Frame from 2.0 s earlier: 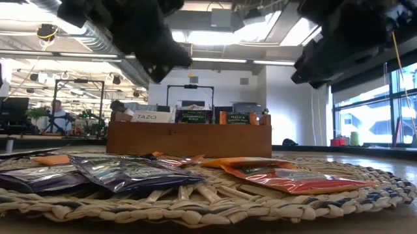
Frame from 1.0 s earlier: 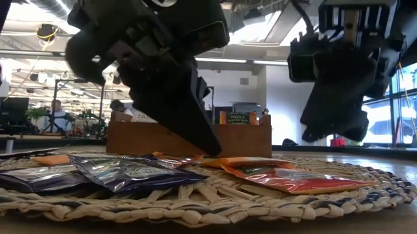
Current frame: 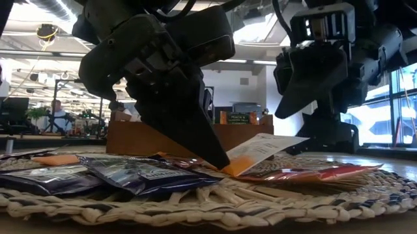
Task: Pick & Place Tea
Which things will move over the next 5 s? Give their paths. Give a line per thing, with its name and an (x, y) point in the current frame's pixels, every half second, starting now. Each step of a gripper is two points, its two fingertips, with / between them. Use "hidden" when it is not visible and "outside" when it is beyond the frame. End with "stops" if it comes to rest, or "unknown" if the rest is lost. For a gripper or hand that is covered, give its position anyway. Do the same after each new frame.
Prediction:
white and orange Tazo tea packet: (261, 155) (262, 154) (264, 154) (264, 154) (263, 148) (255, 135) (235, 66) (187, 63) (157, 88) (154, 103) (151, 123)
orange foil tea packet: (180, 161) (180, 161) (181, 161) (181, 161) (181, 160) (177, 147) (176, 161) stops
robot's left gripper: (221, 170)/(221, 170) (225, 168)/(225, 168) (226, 168)/(226, 168) (226, 167)/(226, 167) (226, 167)/(226, 167) (227, 93)/(227, 93) (149, 56)/(149, 56) (111, 63)/(111, 63) (91, 31)/(90, 31) (88, 30)/(88, 30) (92, 30)/(92, 30)
robot's right gripper: (276, 119)/(287, 152) (276, 118)/(283, 142) (274, 119)/(280, 142) (277, 140)/(284, 160) (276, 132)/(278, 141) (277, 118)/(277, 119) (252, 57)/(252, 58) (198, 55)/(198, 55) (170, 79)/(170, 79) (170, 89)/(170, 90) (173, 83)/(174, 84)

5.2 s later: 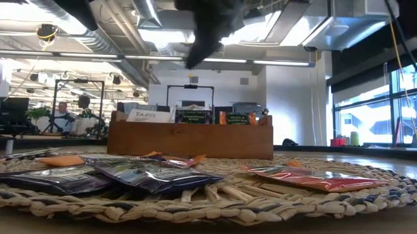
white and orange Tazo tea packet: (149, 131) (149, 131) (149, 131) (149, 131) (149, 131) (150, 131) (139, 130) (126, 130) (115, 130) (110, 130) (128, 131)
orange foil tea packet: (315, 179) (315, 179) (315, 179) (315, 179) (312, 180) (305, 177) (296, 174) (287, 172) (288, 169) stops
orange foil tea packet: (176, 161) (176, 161) (176, 161) (176, 161) (174, 161) (172, 160) (169, 159) (166, 158) (162, 158) (160, 157) (166, 157)
white and orange Tazo tea packet: (79, 160) (79, 160) (79, 160) (79, 160) (79, 160) (83, 159) (80, 159) (75, 159) (70, 160) (69, 161) (83, 158)
round woven placemat: (199, 187) (199, 187) (199, 187) (199, 187) (197, 186) (193, 182) (184, 179) (175, 176) (169, 176) (166, 176) (175, 173)
wooden tea box: (190, 139) (190, 139) (190, 139) (190, 139) (190, 139) (190, 139) (181, 139) (169, 138) (159, 137) (153, 137) (168, 138)
purple foil tea packet: (152, 175) (152, 175) (152, 175) (152, 175) (152, 175) (152, 173) (158, 172) (166, 172) (171, 172) (174, 172) (169, 169)
purple foil tea packet: (63, 179) (63, 179) (63, 179) (63, 179) (63, 179) (67, 177) (75, 176) (83, 177) (91, 178) (96, 177) (96, 173)
robot's left gripper: (95, 29)/(95, 29) (149, 28)/(149, 28) (251, 38)/(251, 38) (270, 120)/(270, 120) (240, 159)/(240, 159) (227, 170)/(227, 170) (226, 171)/(226, 171) (227, 171)/(227, 171) (223, 174)/(223, 174) (220, 174)/(220, 174) (223, 168)/(223, 168)
robot's right gripper: (190, 66)/(190, 69) (270, 73)/(266, 78) (305, 118)/(295, 120) (296, 108)/(289, 114) (323, 115)/(306, 119) (299, 125)/(271, 128) (309, 177)/(268, 170) (280, 183)/(272, 176) (277, 179)/(284, 176) (306, 189)/(307, 185) (292, 176)/(297, 176)

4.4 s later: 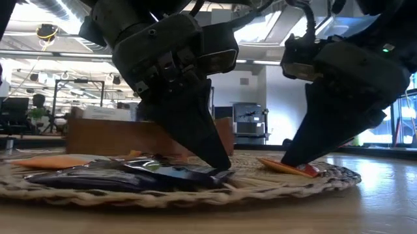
white and orange Tazo tea packet: (107, 130) (124, 131) (141, 132) (155, 133) stops
orange foil tea packet: (290, 168) (288, 167) (286, 166) (285, 166) (286, 165) (288, 163) (289, 163) (291, 162) (291, 162) (291, 160) (291, 157)
orange foil tea packet: (158, 157) (165, 157) (171, 156) (176, 156) stops
white and orange Tazo tea packet: (66, 161) (80, 159) (93, 157) (104, 155) stops
round woven placemat: (164, 176) (173, 174) (182, 171) (189, 169) stops
wooden tea box: (150, 137) (165, 138) (179, 139) (191, 139) stops
purple foil tea packet: (175, 173) (170, 169) (166, 166) stops
purple foil tea packet: (96, 178) (96, 174) (96, 169) (96, 166) (97, 166) (99, 166) (100, 166) stops
robot's left gripper: (219, 176)/(219, 176) (222, 172)/(222, 172) (233, 133)/(233, 133) (255, 124)/(255, 124) (260, 135)/(260, 135) (266, 164)/(266, 164) (263, 167)/(263, 167) stops
robot's right gripper: (301, 188)/(303, 184) (297, 181)/(300, 180) (276, 159)/(283, 159) (294, 125)/(296, 120) (312, 132)/(312, 127) (293, 143)/(292, 151) (290, 133)/(291, 150) (295, 147)/(298, 165) (297, 146)/(297, 165) (301, 147)/(300, 160) (307, 147)/(306, 155)

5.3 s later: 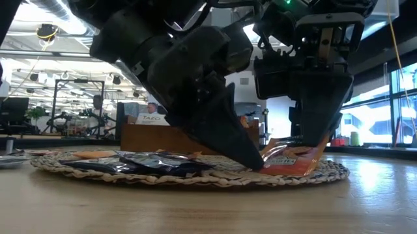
orange foil tea packet: (291, 156) (288, 154) (274, 133) (238, 72) (235, 72) (239, 96) (235, 100) (235, 107) (234, 119) (232, 133) (232, 134)
robot's left gripper: (260, 163)/(260, 163) (267, 137)/(267, 137) (269, 72)/(269, 72) outside (178, 32)/(178, 32) (175, 43)/(175, 43) (175, 43)/(175, 43) (175, 43)/(175, 43) (175, 43)/(175, 43) (175, 43)/(175, 43) (162, 60)/(161, 60)
robot's right gripper: (307, 146)/(306, 155) (307, 146)/(306, 155) (304, 139)/(304, 141) (250, 75)/(250, 76) (247, 68)/(247, 68) (251, 99)/(251, 99) (249, 100)/(249, 100) (245, 103)/(245, 103) (248, 107)/(248, 108) (248, 97)/(247, 100) (228, 84)/(226, 89)

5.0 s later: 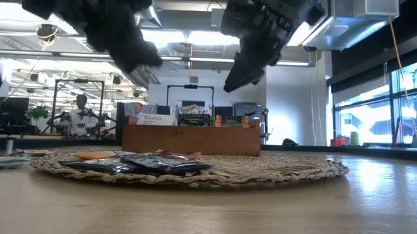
white and orange Tazo tea packet: (155, 133) (155, 133) (155, 133) (155, 133) (155, 133) (155, 133) (153, 133) (146, 133) stops
orange foil tea packet: (176, 156) (176, 156) (183, 156) (181, 156) (180, 154) (180, 154) (179, 154) (177, 155) (176, 154) (177, 147) (184, 121)
robot's left gripper: (162, 65)/(162, 65) (154, 140)/(154, 140) (149, 167)/(149, 167) (158, 148)/(158, 148) (151, 158)/(151, 158) (150, 158)/(150, 158) (151, 158)/(151, 158) (150, 158)/(150, 158) (149, 159)/(149, 159) (150, 159)/(150, 159) (149, 140)/(149, 140)
robot's right gripper: (227, 85)/(225, 90) (209, 69)/(208, 77) (205, 101)/(207, 110) (202, 93)/(206, 114) (201, 99)/(210, 121) (202, 101)/(216, 126) (196, 132)/(213, 156) (184, 142)/(199, 160) (192, 151)/(196, 157) (195, 145)/(198, 148) (197, 143)/(197, 144)

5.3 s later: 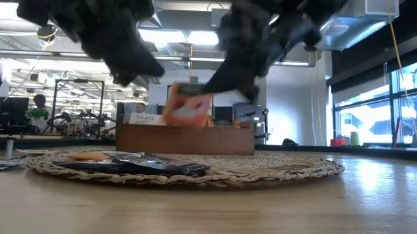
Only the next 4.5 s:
orange foil tea packet: (188, 105) (222, 91) (226, 122) (226, 135) stops
white and orange Tazo tea packet: (101, 156) (101, 156) (101, 156) (101, 156) (101, 156) (101, 156) (101, 156) (108, 153) (109, 151) (111, 148)
purple foil tea packet: (98, 166) (98, 166) (98, 166) (98, 166) (98, 166) (98, 166) (98, 166) (86, 168) stops
robot's left gripper: (163, 72)/(163, 72) (167, 58)/(167, 58) (161, 71)/(161, 70) (145, 107)/(145, 107) (142, 112)/(142, 112) (140, 108)/(140, 108) (97, 137)/(97, 137) (78, 164)/(78, 164) (75, 161)/(75, 161) (84, 158)/(84, 158)
robot's right gripper: (206, 92)/(206, 92) (238, 82)/(238, 82) (237, 108)/(237, 108) (236, 126)/(236, 126) (236, 122)/(237, 123) (233, 85)/(234, 87) (213, 55)/(213, 59) (185, 81)/(186, 84) (176, 73)/(178, 82) (178, 76)/(180, 86)

